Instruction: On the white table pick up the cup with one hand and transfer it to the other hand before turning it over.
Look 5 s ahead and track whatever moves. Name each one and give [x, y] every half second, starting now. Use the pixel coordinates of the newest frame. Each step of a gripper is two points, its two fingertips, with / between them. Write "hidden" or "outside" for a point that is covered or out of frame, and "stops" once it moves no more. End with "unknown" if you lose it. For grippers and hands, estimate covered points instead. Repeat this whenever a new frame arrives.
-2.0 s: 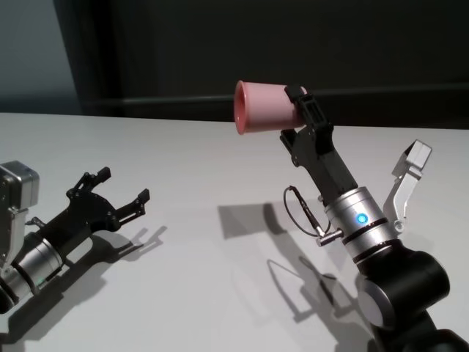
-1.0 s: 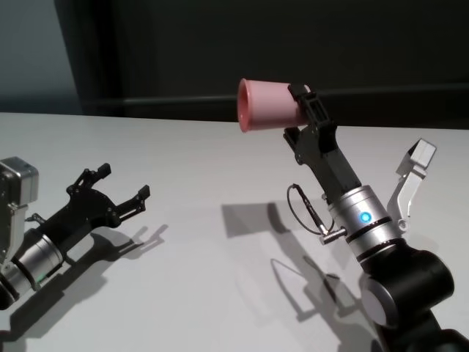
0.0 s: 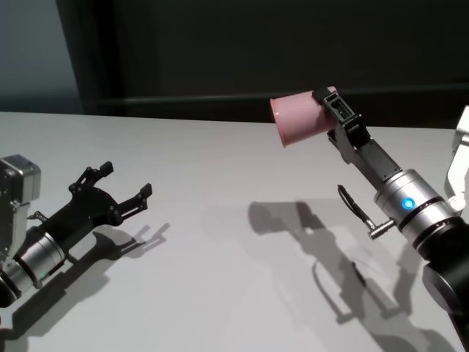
pink cup: [305, 116] [310, 108] [313, 102] [308, 104] [303, 106] [293, 134] [289, 161] [281, 186] [272, 194] [268, 198] [267, 204]
robot's right gripper: [316, 87]/[318, 112] [322, 81]/[330, 106] [325, 72]/[339, 95] [314, 69]/[336, 87] [296, 83]/[324, 94] [284, 111]/[314, 116] [278, 142]/[308, 143] [269, 169]/[298, 165] [258, 179]/[286, 172] [252, 184]/[280, 175] [251, 184]/[279, 176]

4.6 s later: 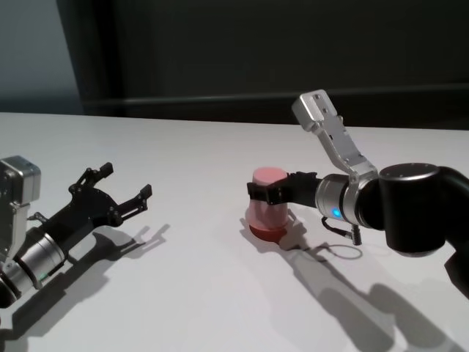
pink cup: [267, 199] [267, 205] [267, 212] stops
robot's right gripper: [251, 184]/[280, 175] [251, 184]/[280, 175] [248, 184]/[283, 174] [246, 185]/[285, 173] [246, 185]/[285, 173] [246, 185]/[285, 173] [245, 180]/[284, 169] [245, 155]/[285, 144] [270, 126]/[312, 118] [318, 132]/[360, 127] [343, 158]/[385, 156]

